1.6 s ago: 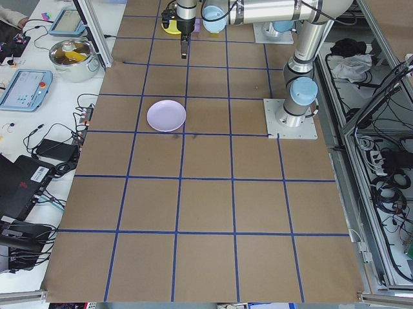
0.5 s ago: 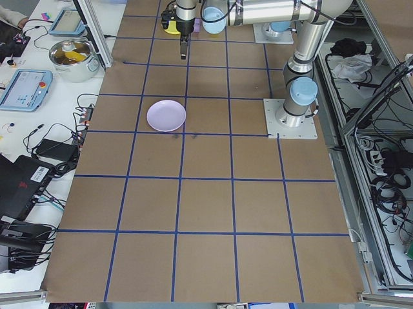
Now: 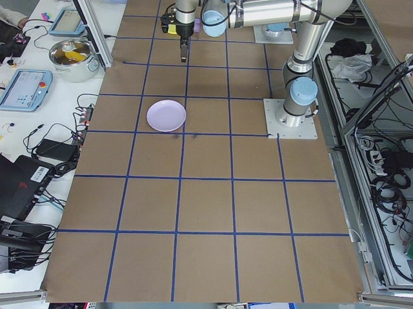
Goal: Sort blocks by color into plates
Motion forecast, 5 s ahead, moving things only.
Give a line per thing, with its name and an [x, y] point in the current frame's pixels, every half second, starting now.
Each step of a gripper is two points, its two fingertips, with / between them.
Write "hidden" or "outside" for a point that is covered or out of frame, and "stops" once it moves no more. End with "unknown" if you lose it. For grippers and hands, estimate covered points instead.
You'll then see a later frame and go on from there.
right gripper: [214, 30]/[214, 24] [214, 28]/[214, 23] [213, 25]/[213, 21] [206, 19]/[206, 15] [191, 13]/[191, 8] [179, 15]/[179, 10] [176, 18]/[176, 13] [177, 19]/[177, 14] [182, 16]/[182, 10] [187, 14]/[187, 9] [190, 19]/[190, 14]

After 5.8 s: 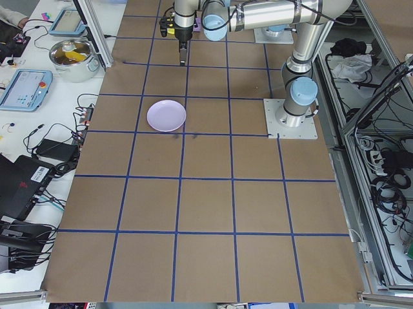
purple block: [195, 25] [197, 40] [199, 54] [201, 69] [199, 75] [198, 79] stops
left gripper: [183, 66]/[183, 61] [182, 66]/[183, 61] [182, 66]/[183, 61] [182, 66]/[183, 61] [182, 66]/[183, 61] [184, 65]/[184, 60] [189, 65]/[189, 60] [193, 69]/[193, 64] [197, 77]/[196, 71] [196, 79]/[196, 74] [196, 82]/[196, 76]
right gripper: [196, 28]/[196, 23] [198, 43]/[197, 38] [200, 57]/[199, 52] [202, 71]/[201, 66] [197, 65]/[197, 60] [193, 54]/[193, 49] [191, 35]/[191, 30] outside outside outside outside

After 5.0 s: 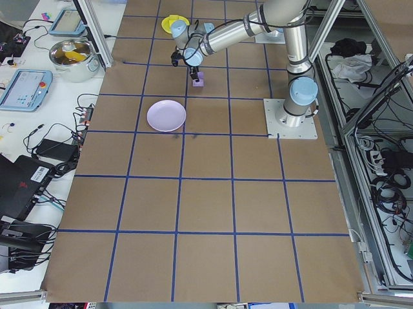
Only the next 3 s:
purple block: [198, 79] [188, 75] [176, 76] [166, 91] [167, 101] [168, 111] [168, 113]
left gripper: [196, 82]/[196, 77] [186, 77]/[186, 72] [174, 78]/[175, 73] [163, 92]/[165, 87] [164, 101]/[165, 95] [165, 110]/[166, 104] [169, 89]/[170, 84]

